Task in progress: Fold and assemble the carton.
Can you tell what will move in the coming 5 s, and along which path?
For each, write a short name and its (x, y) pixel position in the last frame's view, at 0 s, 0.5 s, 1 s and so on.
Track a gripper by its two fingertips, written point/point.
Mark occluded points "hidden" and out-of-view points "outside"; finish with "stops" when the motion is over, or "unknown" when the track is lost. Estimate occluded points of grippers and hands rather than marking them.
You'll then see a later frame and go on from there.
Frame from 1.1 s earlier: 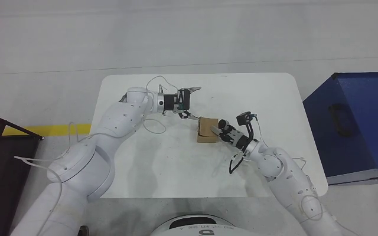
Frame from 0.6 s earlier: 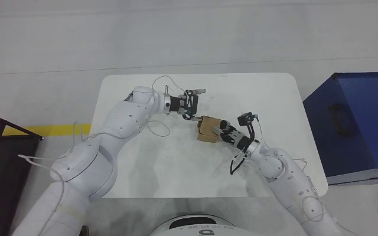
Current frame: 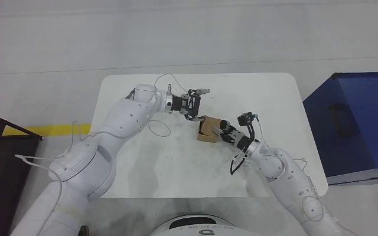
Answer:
small brown cardboard carton: (209, 129) (209, 129) (209, 129) (210, 129) (210, 129) (210, 129) (210, 129) (210, 129) (211, 127) (211, 124) (212, 121)
robot's left gripper: (210, 90)/(203, 123) (208, 90)/(200, 123) (205, 91)/(197, 123) (211, 88)/(204, 122) (213, 94)/(203, 126) (204, 77)/(202, 113) (199, 74)/(199, 110) (199, 74)/(199, 110) (199, 74)/(199, 110) (199, 74)/(199, 110) (195, 67)/(194, 101)
robot's right gripper: (211, 128)/(219, 123) (211, 127)/(220, 123) (212, 128)/(220, 123) (213, 128)/(221, 123) (219, 125)/(227, 120) (223, 122)/(224, 121) (210, 125)/(210, 125) (210, 123)/(210, 123) (209, 145)/(209, 145) (212, 142)/(212, 141) (227, 126)/(228, 126)

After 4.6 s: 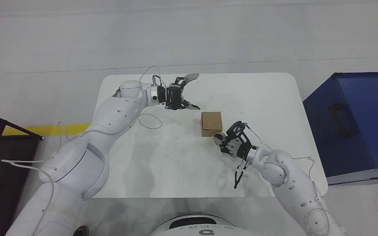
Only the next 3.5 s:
small brown cardboard carton: (211, 124) (212, 121) (213, 118) (213, 118) (217, 124) (223, 132) (227, 136) (227, 136)
robot's left gripper: (199, 74)/(199, 110) (195, 67)/(192, 99) (209, 82)/(198, 113) (208, 85)/(198, 116) (216, 84)/(204, 112) (226, 97)/(209, 124) (207, 65)/(207, 103) (202, 60)/(205, 98)
robot's right gripper: (212, 138)/(213, 138) (237, 125)/(237, 125) (271, 127)/(272, 127) (276, 126)/(276, 125) (279, 131)/(279, 131) (283, 131)/(284, 131) (290, 127)/(293, 125) (285, 135)/(302, 125)

